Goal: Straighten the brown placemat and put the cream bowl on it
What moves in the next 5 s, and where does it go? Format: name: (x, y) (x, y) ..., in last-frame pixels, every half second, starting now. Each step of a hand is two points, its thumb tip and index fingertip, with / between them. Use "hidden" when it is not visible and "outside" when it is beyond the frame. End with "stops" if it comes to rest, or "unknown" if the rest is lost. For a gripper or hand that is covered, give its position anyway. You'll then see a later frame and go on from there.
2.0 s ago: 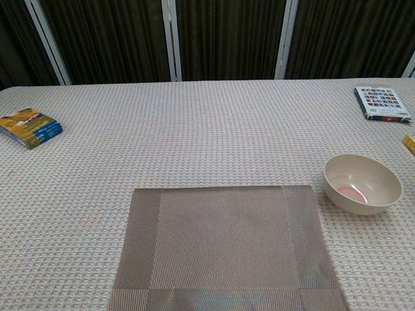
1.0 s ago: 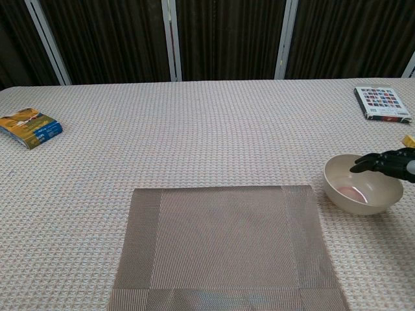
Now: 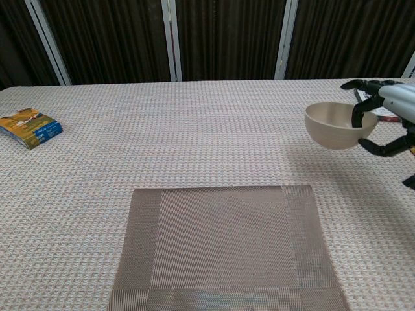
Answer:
cream bowl: (341, 125) (371, 110) (389, 119) stops
left robot hand: outside outside outside outside outside (59, 280)/(115, 227) (82, 310)/(118, 295) (84, 310)/(108, 310) (93, 310)/(112, 310) (106, 310)/(123, 310) (114, 310)/(128, 308)
right robot hand: (361, 141)/(357, 128) (383, 123)/(381, 110) (403, 129)/(397, 97) (410, 128)/(397, 67) outside outside outside outside outside outside outside

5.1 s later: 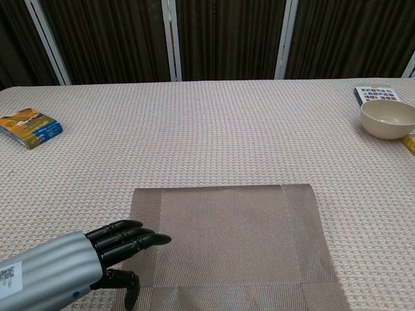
brown placemat: (226, 249) (227, 249) (227, 249) (227, 248) (228, 235) (231, 205) (185, 201) (187, 208) stops
left robot hand: (115, 310)/(129, 307) (117, 310)/(128, 310) (116, 310)/(125, 310) (124, 290)/(131, 292) (143, 220)/(150, 220) (165, 112)/(171, 106) (80, 109)/(85, 102) (29, 105)/(30, 43) outside outside outside
right robot hand: outside outside outside outside outside outside outside outside (386, 176)/(349, 106) (333, 226)/(272, 160) (316, 248)/(247, 182)

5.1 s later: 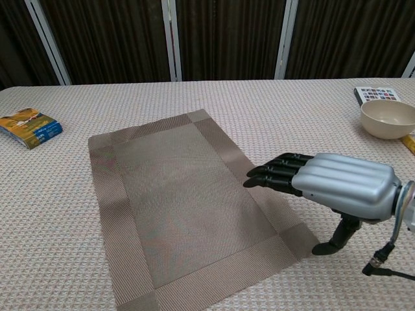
brown placemat: (187, 209) (187, 209) (186, 207) (182, 204) (181, 203) (179, 202) (178, 201) (183, 205) (194, 209) (226, 211) (250, 196)
right robot hand: (314, 251)/(245, 185) (315, 256)/(247, 192) (309, 252)/(244, 189) (300, 238)/(242, 182) (293, 225)/(244, 181) (288, 212)/(244, 176) (285, 204)/(254, 186) (289, 202)/(280, 206) (301, 201)/(303, 216) (334, 179)/(336, 193) (337, 135)/(342, 145)

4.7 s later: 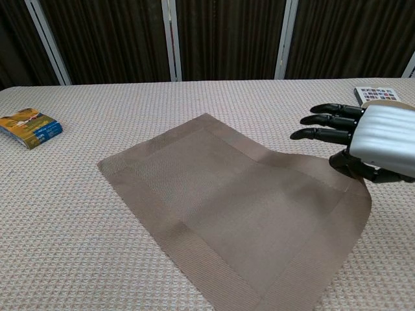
brown placemat: (244, 211) (255, 187) (250, 180) (246, 181) (246, 181) (246, 181) (246, 181) (247, 181) (251, 184) (254, 199) (244, 222)
left robot hand: outside outside outside (0, 133)/(13, 85) (58, 176)/(88, 134) (99, 191)/(126, 163) (116, 194)/(140, 171) (126, 189)/(139, 177) (133, 186)/(140, 184) (138, 211)/(144, 211) (120, 260)/(130, 261)
right robot hand: (352, 164)/(354, 177) (327, 116)/(334, 124) (356, 87)/(322, 45) outside outside outside outside outside outside outside outside

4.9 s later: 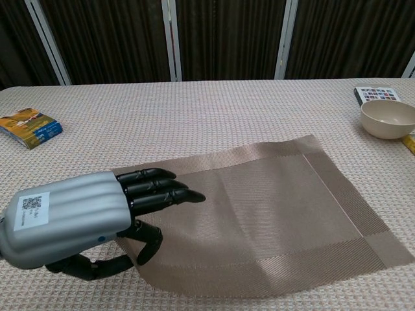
cream bowl: (390, 119) (390, 119) (390, 119) (390, 119) (390, 119) (390, 119) (390, 119) (390, 119) (382, 117) (358, 96) (271, 113)
brown placemat: (250, 220) (223, 229) (210, 232) (207, 235) stops
left robot hand: (131, 260)/(140, 262) (78, 258)/(91, 257) (60, 266)/(76, 263) (36, 298)/(121, 220) outside outside outside outside outside outside outside
right robot hand: outside outside outside outside outside outside (414, 137)/(387, 97) (409, 137)/(392, 114) (396, 125)/(389, 111) (377, 101)/(372, 89) (301, 114)/(293, 101)

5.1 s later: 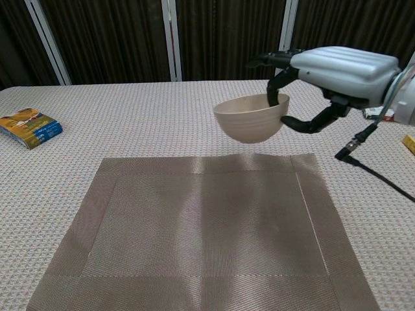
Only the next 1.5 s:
cream bowl: (251, 118) (188, 167) (191, 189) (212, 204)
right robot hand: (283, 119)/(274, 106) (220, 170)/(209, 159) (222, 192)/(211, 182) (293, 160)/(243, 67)

